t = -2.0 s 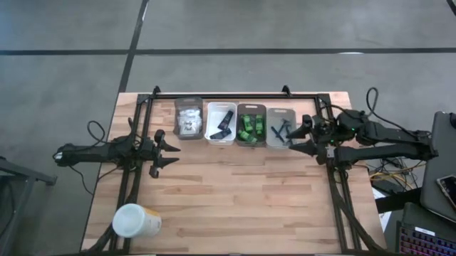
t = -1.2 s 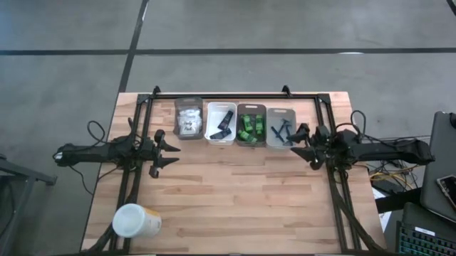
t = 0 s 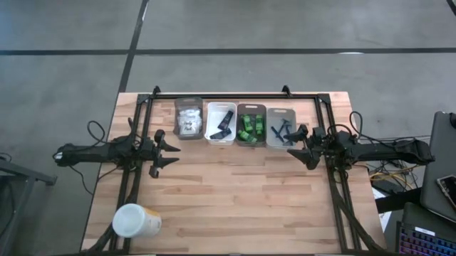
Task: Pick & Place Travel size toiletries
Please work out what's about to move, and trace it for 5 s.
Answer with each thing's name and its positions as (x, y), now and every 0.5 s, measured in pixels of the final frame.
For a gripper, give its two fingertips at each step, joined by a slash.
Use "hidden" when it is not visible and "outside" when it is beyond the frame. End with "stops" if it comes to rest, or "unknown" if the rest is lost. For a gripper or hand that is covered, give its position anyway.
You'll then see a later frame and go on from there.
robot's right gripper: (286, 150)/(282, 137) (286, 149)/(283, 138) (290, 147)/(287, 138) (297, 146)/(294, 137) (292, 150)/(290, 139) (289, 154)/(288, 141) (288, 157)/(287, 141) (288, 157)/(287, 141) (289, 155)/(288, 141) (290, 153)/(289, 141) (291, 149)/(290, 138)

